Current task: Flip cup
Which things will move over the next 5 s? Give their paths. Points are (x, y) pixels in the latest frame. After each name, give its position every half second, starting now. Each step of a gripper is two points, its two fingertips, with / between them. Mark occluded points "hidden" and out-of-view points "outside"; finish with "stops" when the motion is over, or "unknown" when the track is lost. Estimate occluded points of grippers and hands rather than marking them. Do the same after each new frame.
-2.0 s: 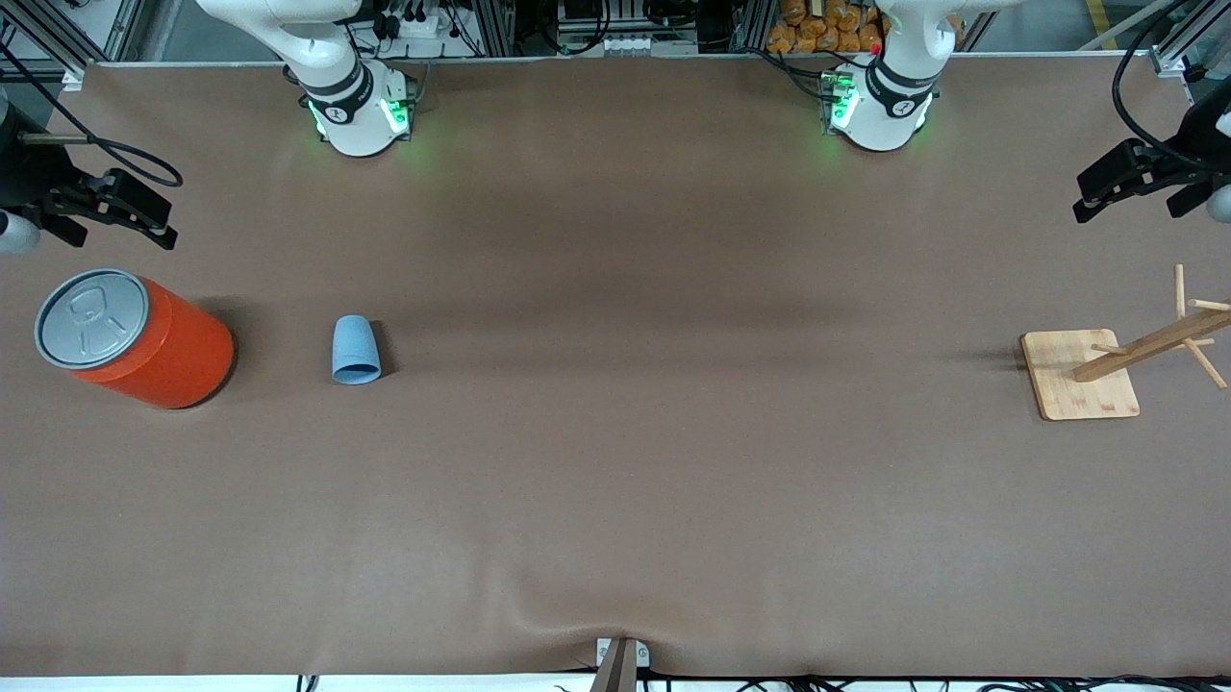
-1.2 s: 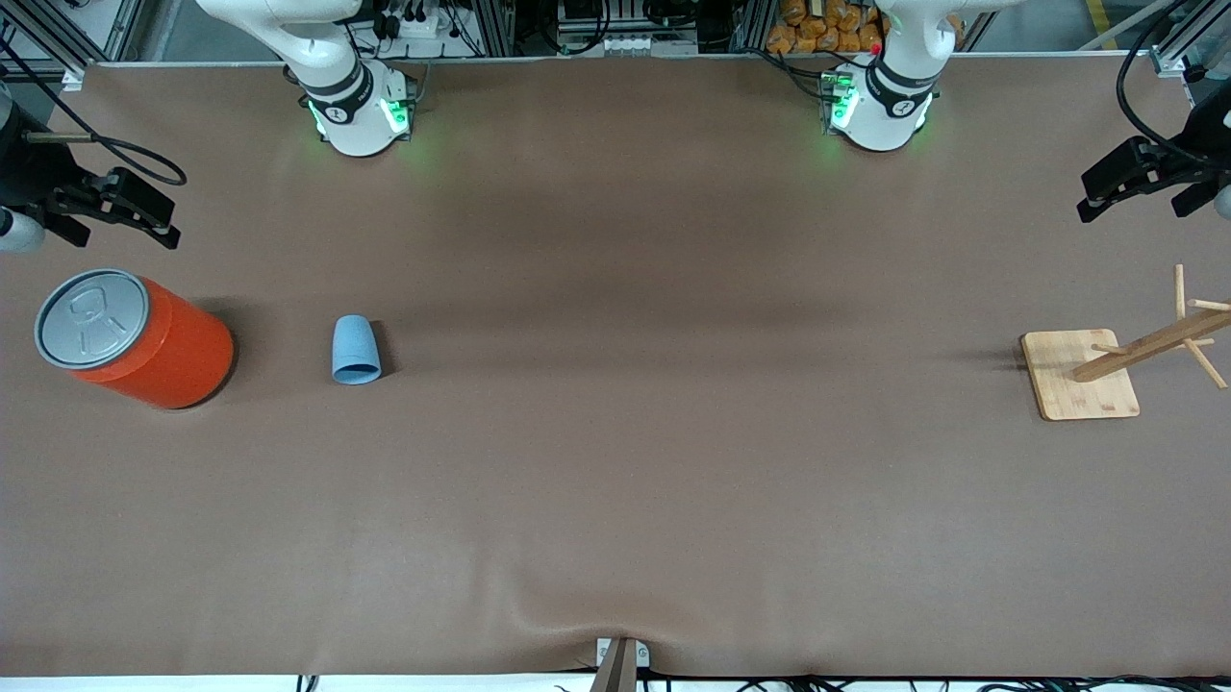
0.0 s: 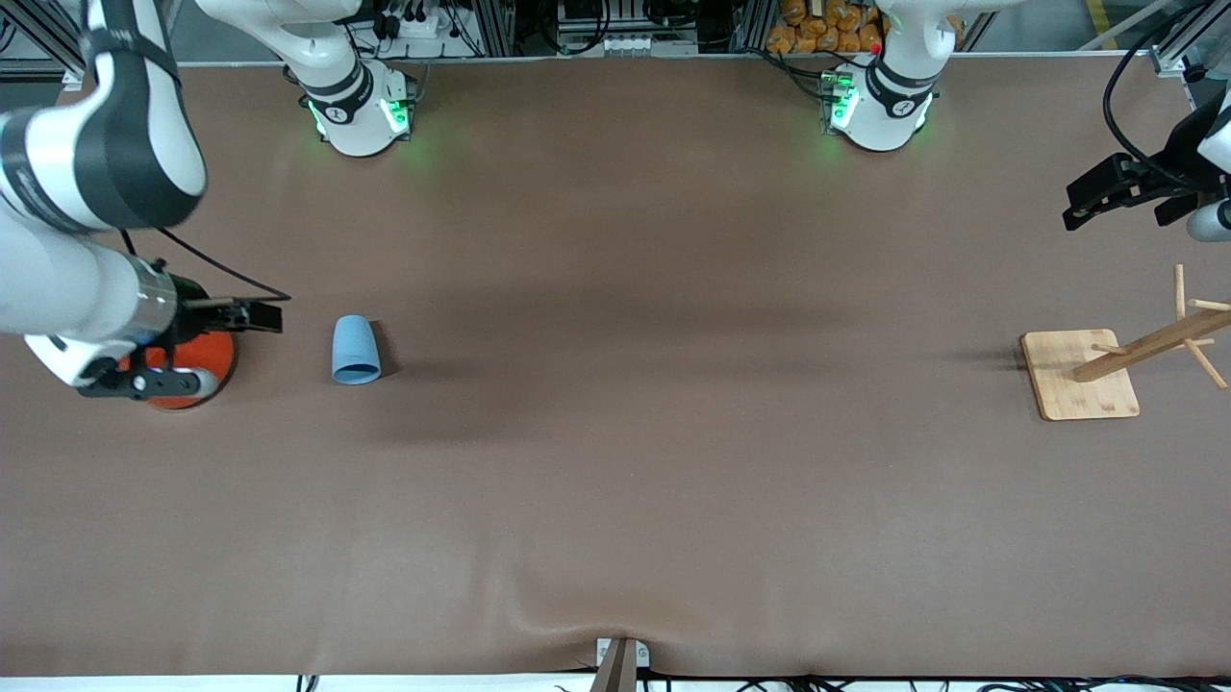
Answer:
light blue cup: (356, 350) (356, 350) (356, 350) (356, 350) (357, 363) (424, 369) (561, 361) (642, 338) (655, 327) stops
robot's left gripper: (1069, 224)/(1153, 219) (1071, 225)/(1154, 220) (1082, 232)/(1165, 226) (1083, 243)/(1164, 236) (1080, 251)/(1161, 244) (1080, 251)/(1161, 244) (1077, 252)/(1157, 245) (1028, 268)/(1088, 264) (927, 303)/(972, 303) (872, 317)/(908, 320) (834, 323)/(859, 325)
robot's right gripper: (207, 323)/(274, 322) (293, 354)/(349, 353) (322, 360)/(372, 346) (321, 358)/(369, 343) (329, 370)/(368, 356) (372, 396)/(413, 371) (581, 394)/(600, 353) (653, 360)/(649, 322) (666, 346)/(660, 310) stops

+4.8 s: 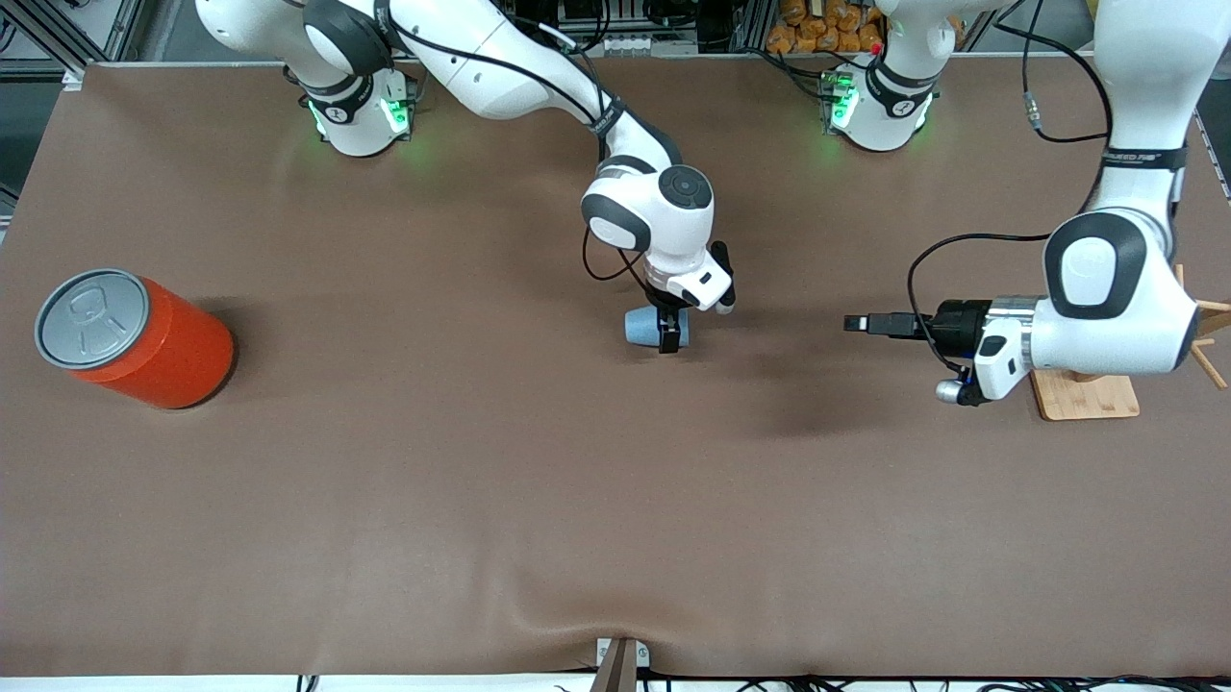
light blue cup: (656, 327) (656, 330) (656, 323) (658, 317) (658, 311) (658, 311) (659, 313) (662, 320) (713, 356) (811, 387) (907, 391)
robot's left gripper: (845, 323)/(873, 325) (801, 324)/(820, 326) (755, 336)/(771, 336) (721, 324)/(733, 325) (696, 320)/(705, 322) (688, 308)/(698, 309) (671, 300)/(679, 300) (664, 304)/(665, 304) (708, 344)/(708, 344) (816, 389)/(818, 388) (911, 389)/(913, 389)
robot's right gripper: (664, 352)/(660, 310) (663, 336)/(658, 293) (641, 352)/(644, 304) (367, 437)/(419, 382) (129, 377)/(204, 339) (130, 281)/(206, 290) (119, 269)/(193, 278) (83, 248)/(159, 257) (67, 245)/(146, 253) stops

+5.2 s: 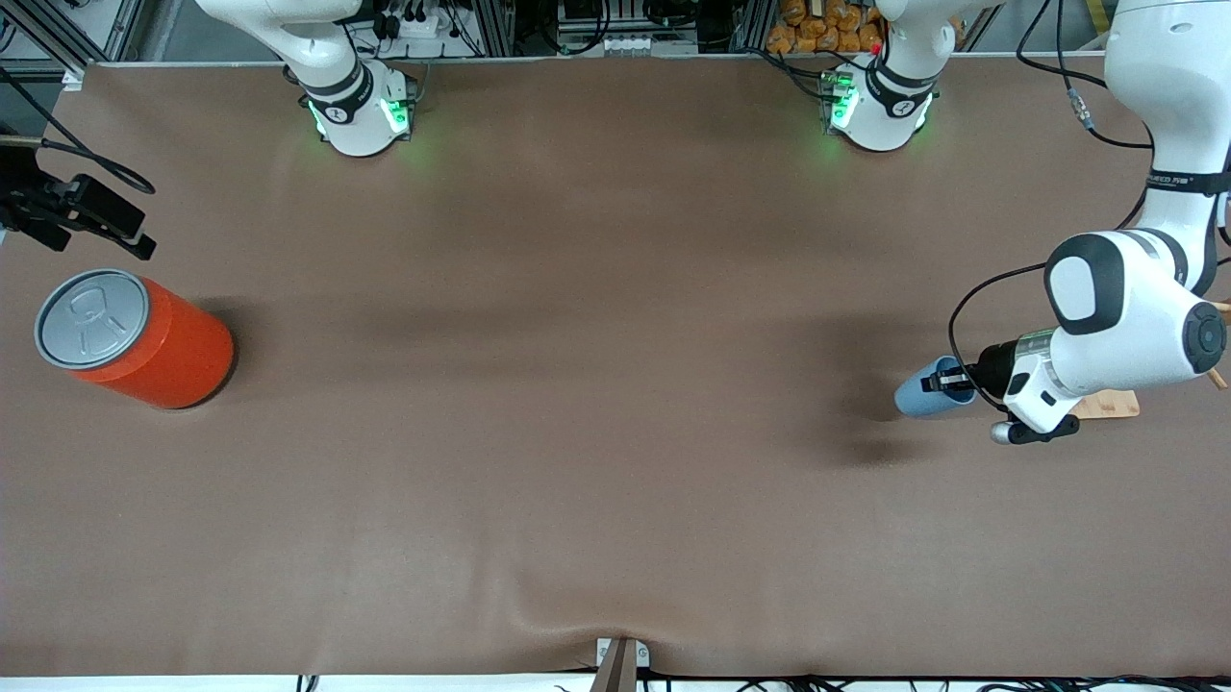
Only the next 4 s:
robot's left gripper: (924, 386)/(926, 386) (939, 384)/(941, 383) (939, 383)/(944, 383) (938, 389)/(980, 389) (1008, 357)/(1076, 354) (1061, 286)/(1141, 282) (1090, 260)/(1176, 256) (1103, 252)/(1192, 249) (1086, 246)/(1175, 245)

